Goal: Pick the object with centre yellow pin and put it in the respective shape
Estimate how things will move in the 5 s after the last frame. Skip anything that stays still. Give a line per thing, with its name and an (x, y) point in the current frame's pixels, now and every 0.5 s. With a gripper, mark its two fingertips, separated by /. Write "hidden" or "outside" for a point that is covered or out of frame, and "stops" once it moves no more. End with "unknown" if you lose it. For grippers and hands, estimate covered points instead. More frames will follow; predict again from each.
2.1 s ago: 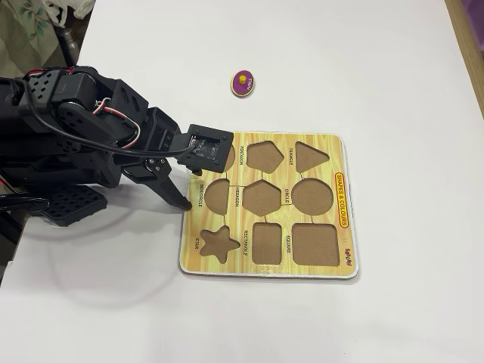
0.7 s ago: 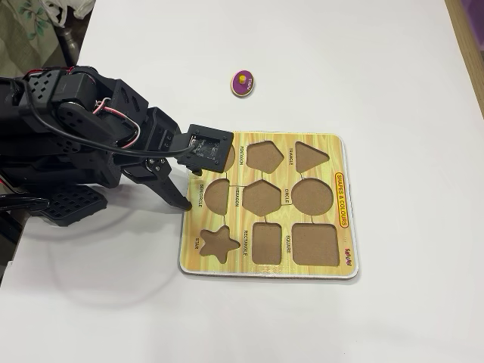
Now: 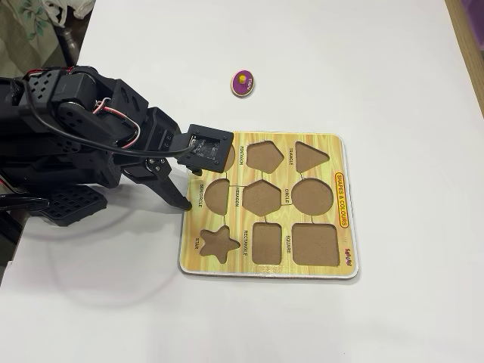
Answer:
gripper: (203, 175)/(195, 204) (203, 175)/(195, 204) (203, 175)/(195, 204) (203, 175)/(195, 204) (203, 175)/(195, 204) (203, 175)/(195, 204) (192, 173)/(182, 202) (197, 150)/(185, 180) (216, 100)/(208, 126) (228, 78)/(227, 101) (240, 61)/(241, 85)

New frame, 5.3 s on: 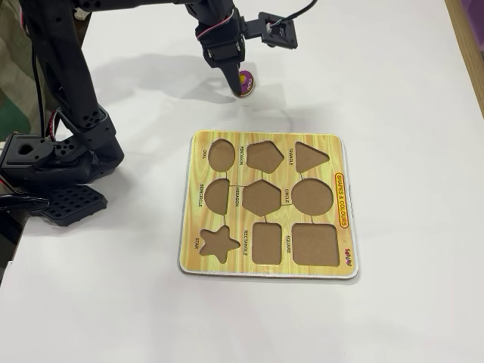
gripper: (237, 72)/(238, 95) (241, 70)/(241, 93) (239, 77)/(239, 99) (241, 79)/(241, 101) (245, 76)/(246, 98) (240, 68)/(242, 91) (247, 62)/(248, 86) (250, 62)/(251, 78) (248, 68)/(249, 84) (245, 76)/(245, 91) (244, 78)/(245, 92)

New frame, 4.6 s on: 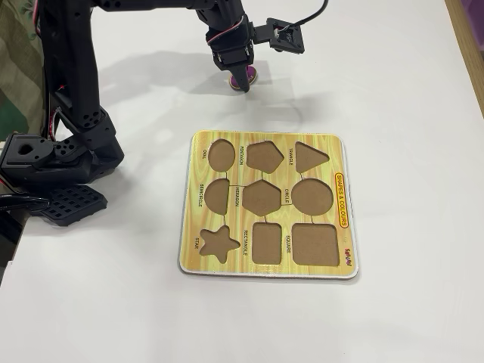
gripper: (244, 77)/(245, 92) (244, 75)/(245, 90) (240, 78)/(240, 94) (239, 78)/(241, 90) (239, 78)/(241, 91) (233, 74)/(236, 88) (234, 68)/(237, 79) (237, 63)/(239, 74) (246, 51)/(249, 63) (257, 59)/(260, 71) (254, 61)/(257, 73)

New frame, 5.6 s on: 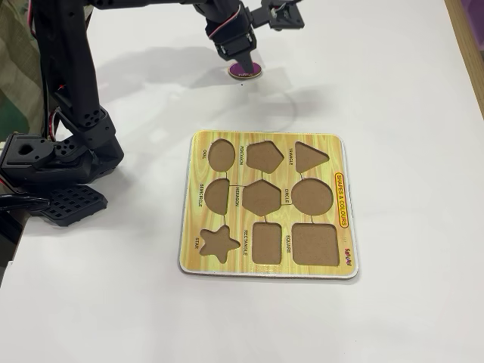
purple oval piece with yellow pin: (245, 70) (245, 71) (244, 71) (243, 77) (247, 80) (255, 90) (252, 123) (238, 168) (224, 212) (224, 215) (234, 192)
gripper: (249, 60)/(252, 72) (245, 67)/(248, 78) (244, 71)/(245, 74) (246, 72)/(246, 75) (244, 75)/(244, 79) (258, 84)/(258, 88) (257, 109)/(254, 113) (253, 198)/(249, 200) (224, 228)/(219, 229) (229, 218)/(225, 219) (240, 189)/(235, 190)

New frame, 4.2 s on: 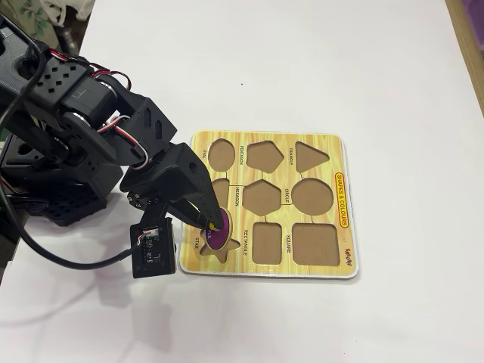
purple oval piece with yellow pin: (218, 229) (229, 205) (237, 185) (221, 195) (207, 203) (208, 194) (216, 149) (216, 135) (216, 137) (217, 140) (218, 142)
gripper: (225, 227)/(220, 227) (235, 206)/(230, 207) (242, 179)/(237, 181) (230, 184)/(225, 186) (212, 203)/(208, 203) (219, 188)/(214, 189) (223, 131)/(220, 134) (220, 124)/(217, 127) (222, 127)/(218, 130) (224, 133)/(220, 136) (224, 134)/(220, 137)

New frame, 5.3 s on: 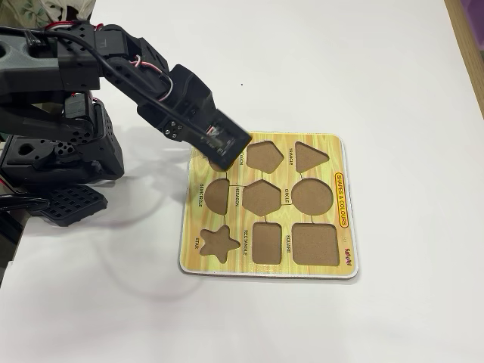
purple oval piece with yellow pin: (218, 141) (216, 140) (215, 142) (215, 142) (211, 149) (214, 154) (219, 155) (222, 145) stops
gripper: (222, 133)/(219, 137) (218, 133)/(218, 137) (213, 137)/(217, 138) (213, 138)/(216, 138) (207, 147)/(210, 147) (214, 157)/(218, 158) (225, 155)/(228, 156) (221, 136)/(225, 137) (219, 137)/(223, 137) (220, 141)/(224, 142) (219, 143)/(222, 143)

